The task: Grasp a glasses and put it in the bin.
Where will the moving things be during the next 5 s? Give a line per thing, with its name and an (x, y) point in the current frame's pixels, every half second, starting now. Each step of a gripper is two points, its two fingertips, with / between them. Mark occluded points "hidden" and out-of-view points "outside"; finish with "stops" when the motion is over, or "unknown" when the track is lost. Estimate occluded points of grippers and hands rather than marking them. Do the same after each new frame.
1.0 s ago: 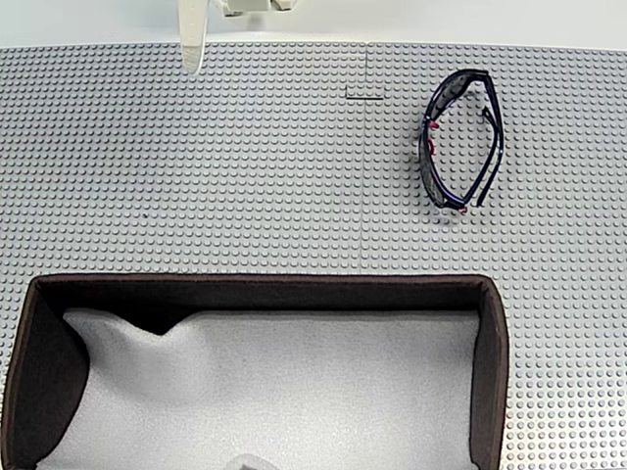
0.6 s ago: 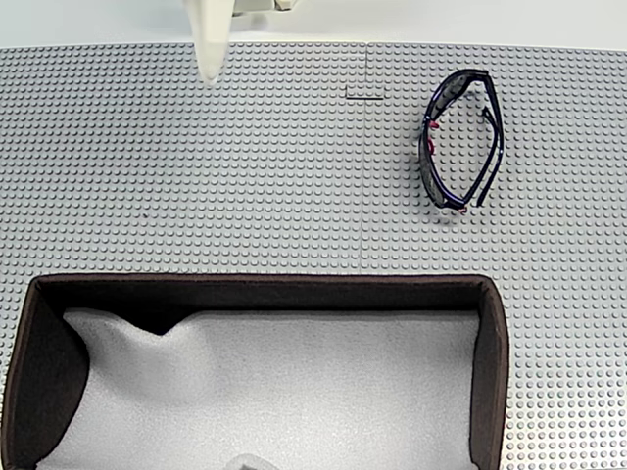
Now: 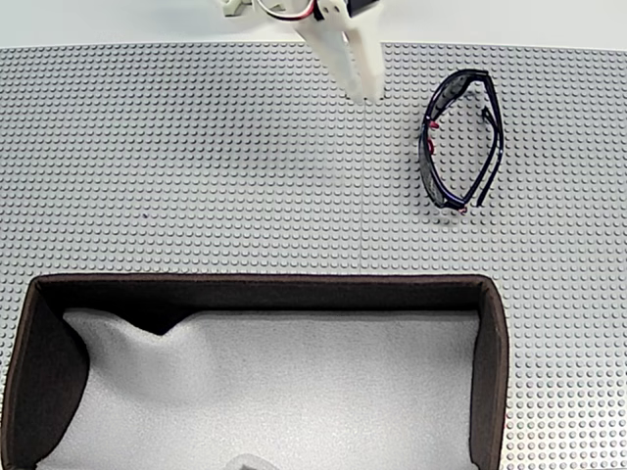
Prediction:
black sunglasses with pink accents: (460, 141) (460, 141) (460, 141) (441, 144) (436, 181) (410, 148) (315, 193) (281, 275) (315, 303) (366, 399) (386, 438)
white robot gripper: (375, 101)/(357, 101) (413, 111)/(375, 102) (437, 120)/(399, 113) (422, 127)/(407, 121) (408, 155)/(398, 151) (371, 121)/(362, 118) (290, 161)/(286, 157) (282, 226)/(280, 220) (265, 258)/(264, 225) (249, 174)/(245, 157) outside

